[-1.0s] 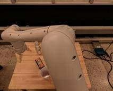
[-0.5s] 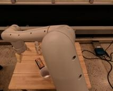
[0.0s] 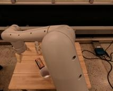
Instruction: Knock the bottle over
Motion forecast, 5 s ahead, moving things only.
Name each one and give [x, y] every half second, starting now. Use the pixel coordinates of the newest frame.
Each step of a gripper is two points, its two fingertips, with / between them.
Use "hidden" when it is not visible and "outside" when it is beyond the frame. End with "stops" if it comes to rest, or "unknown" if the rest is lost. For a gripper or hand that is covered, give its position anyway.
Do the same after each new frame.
small white bottle: [38, 48] [38, 48] [38, 48] [38, 48] [38, 48] [38, 48] [38, 48] [38, 48] [38, 48] [37, 49] [38, 56]
robot's right gripper: [20, 63]/[30, 53] [20, 63]/[29, 53] [20, 63]/[29, 53] [24, 59]/[33, 49] [33, 52]/[41, 43] [36, 49]/[44, 42] [36, 48]/[43, 41] [34, 48]/[41, 41] [29, 50]/[36, 43] [25, 52]/[33, 44] [24, 54]/[32, 46]

